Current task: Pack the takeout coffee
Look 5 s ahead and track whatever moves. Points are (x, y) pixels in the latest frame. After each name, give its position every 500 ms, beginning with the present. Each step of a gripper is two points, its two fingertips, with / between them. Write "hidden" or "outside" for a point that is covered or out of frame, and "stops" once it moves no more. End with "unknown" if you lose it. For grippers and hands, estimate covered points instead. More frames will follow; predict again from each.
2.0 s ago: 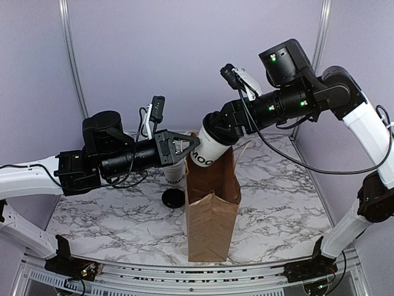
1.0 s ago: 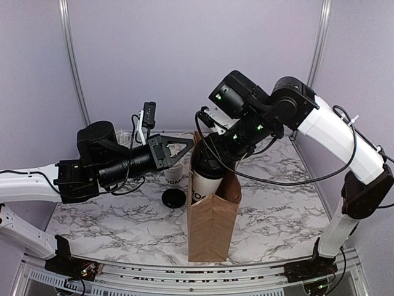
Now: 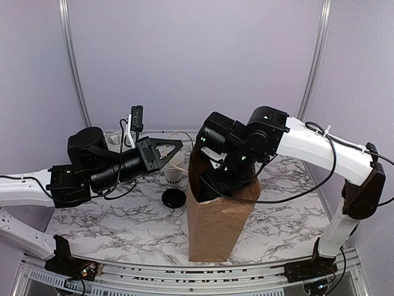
brown paper bag: (220, 199) (221, 199) (222, 199) (220, 201) (221, 201) (225, 199) (228, 200) (230, 202) stops
robot's left gripper: (181, 144)/(181, 144) (180, 144)/(180, 144) (180, 144)/(180, 144) (180, 144)/(180, 144) (182, 147)/(182, 147) (182, 147)/(182, 147) (183, 147)/(183, 147) (186, 147)/(186, 147) (187, 146)/(187, 146) (187, 148)/(187, 148) (189, 143)/(189, 143)
robot's right gripper: (204, 198)/(223, 190) (205, 201)/(225, 193) (203, 201)/(222, 194) (200, 200)/(219, 192) (201, 201)/(221, 193) (207, 223)/(225, 214) (210, 230)/(227, 220) (207, 230)/(225, 221) (206, 229)/(223, 221) (211, 231)/(228, 221) (210, 228)/(230, 217)

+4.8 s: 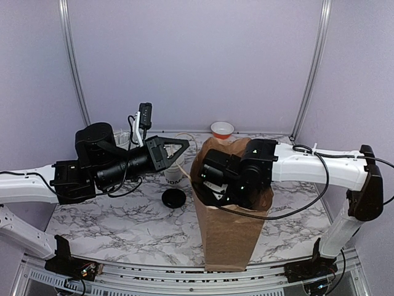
robot's left gripper: (187, 143)/(187, 143) (193, 144)/(193, 144) (195, 143)/(195, 143) (196, 144)/(196, 144) (197, 143)/(197, 143) (197, 143)/(197, 143) (197, 142)/(198, 142) (196, 137)/(202, 134) (185, 133)/(201, 127) (139, 123)/(162, 114) (101, 130)/(125, 120)
robot's right gripper: (211, 228)/(229, 218) (209, 226)/(232, 213) (207, 219)/(232, 205) (207, 211)/(234, 197) (207, 199)/(235, 185) (208, 185)/(236, 172) (209, 161)/(238, 150) (206, 131)/(235, 123) (216, 101)/(247, 96) (250, 104)/(277, 105) (259, 113)/(281, 119)

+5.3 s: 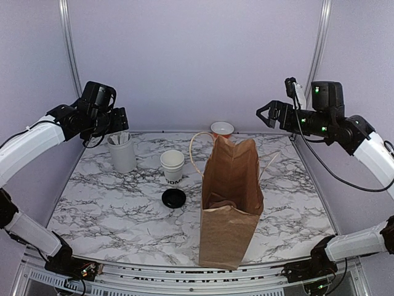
white wrapped straw: (121, 148) (121, 148) (121, 148) (121, 148) (121, 148) (120, 144) (116, 132) (107, 111) (122, 90) (158, 82) (191, 124)
robot's left gripper: (106, 125)/(125, 120) (112, 128)/(125, 126) (116, 128)/(126, 127) (117, 130)/(123, 130) (119, 129)/(121, 129) (119, 127)/(119, 127) (108, 115)/(108, 115) (88, 98)/(88, 98) (91, 78)/(91, 78) (120, 65)/(120, 65) (152, 94)/(152, 94)
robot's right gripper: (257, 112)/(278, 119) (258, 113)/(278, 119) (259, 113)/(278, 120) (260, 114)/(279, 121) (260, 114)/(278, 121) (260, 114)/(278, 121) (258, 116)/(276, 122) (254, 118)/(273, 124) (252, 120)/(272, 126) (257, 123)/(278, 128) (260, 127)/(282, 132)

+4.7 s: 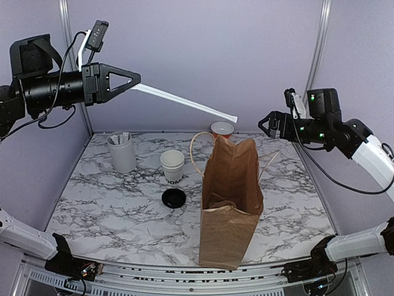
white wrapped straw: (183, 102) (197, 144) (210, 182) (222, 213) stops
robot's left gripper: (139, 78)/(139, 78) (169, 116)/(169, 116) (175, 122)/(183, 130) (157, 105)/(182, 118) (104, 131)/(130, 127) (87, 169)/(109, 162) (82, 169)/(103, 160) (70, 171)/(91, 162) (59, 180)/(79, 170) (56, 177)/(76, 167) (68, 166)/(90, 161)
robot's right gripper: (260, 124)/(281, 129) (260, 128)/(282, 133) (260, 132)/(282, 136) (265, 134)/(288, 139) (280, 154)/(301, 158) (301, 162)/(323, 169) (302, 168)/(322, 174) (291, 163)/(313, 165) stops

